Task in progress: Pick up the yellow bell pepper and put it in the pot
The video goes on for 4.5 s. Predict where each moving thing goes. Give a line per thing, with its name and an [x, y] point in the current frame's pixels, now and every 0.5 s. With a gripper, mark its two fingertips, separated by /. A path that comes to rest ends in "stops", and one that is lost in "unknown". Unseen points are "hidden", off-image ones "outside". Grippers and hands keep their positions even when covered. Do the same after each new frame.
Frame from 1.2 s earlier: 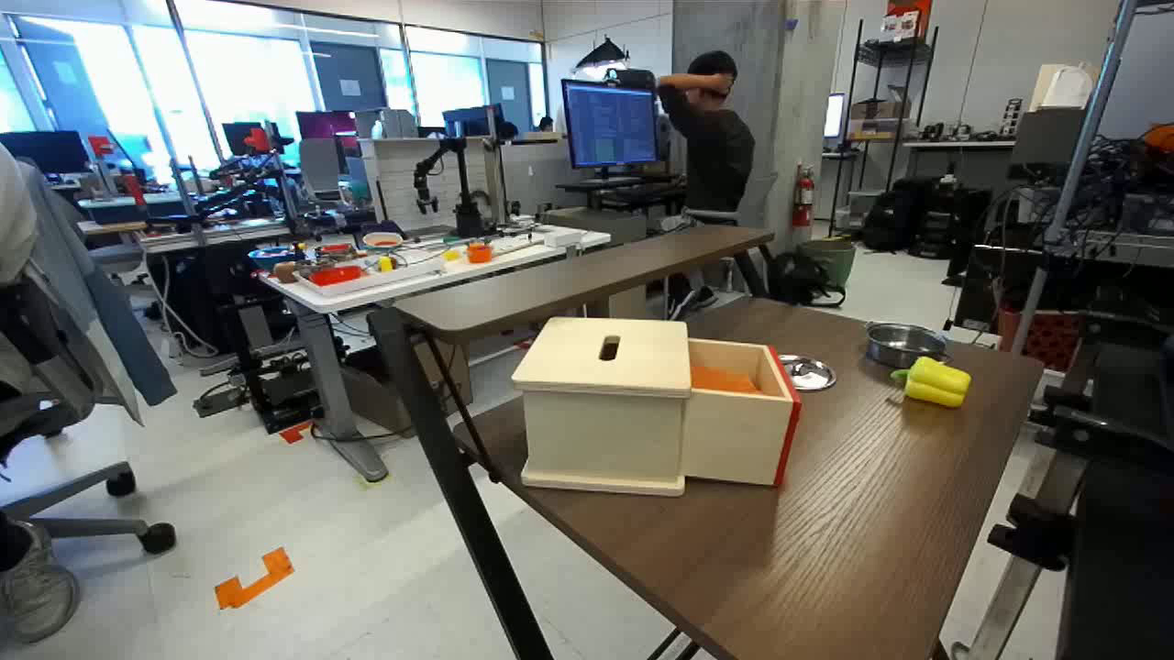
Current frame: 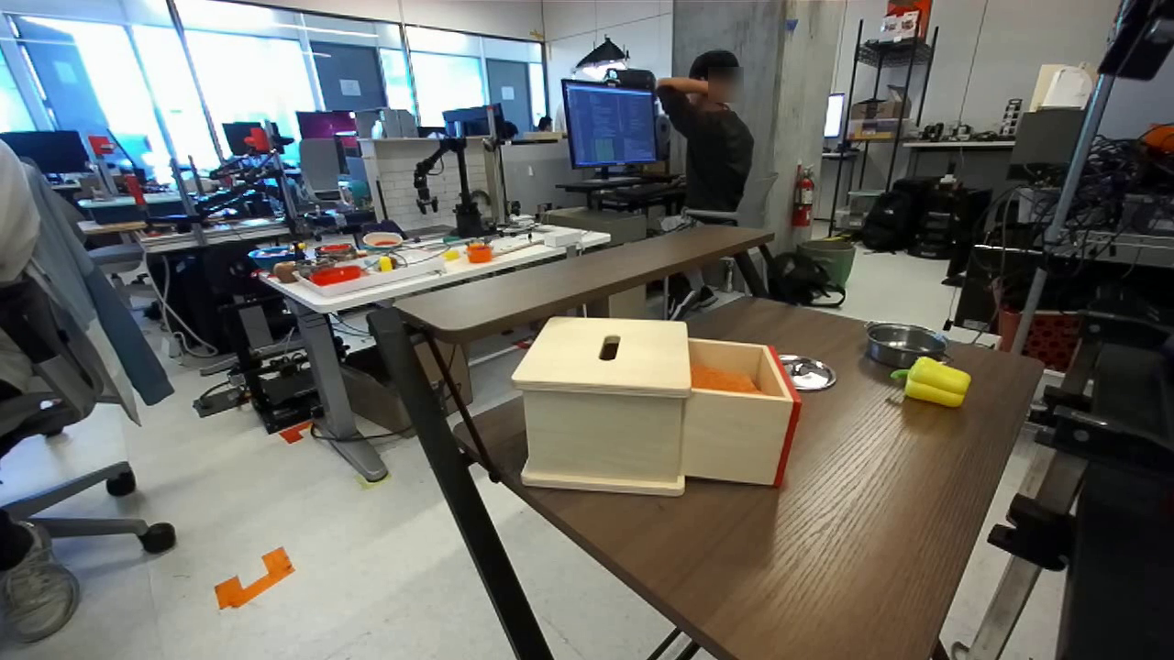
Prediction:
yellow bell pepper: [934, 381] [934, 381] [934, 381] [934, 381] [930, 366] [926, 346] [921, 324] [913, 323] [907, 340] [908, 341]
black robot gripper: [1141, 79]/[1106, 71] [1072, 236]/[1044, 206] [1017, 343]/[997, 294] [964, 395]/[953, 348] [940, 383]/[937, 348] [923, 361]/[925, 333] [914, 338]/[918, 313] [905, 337]/[909, 313] [898, 353]/[903, 325] [897, 356]/[901, 321]

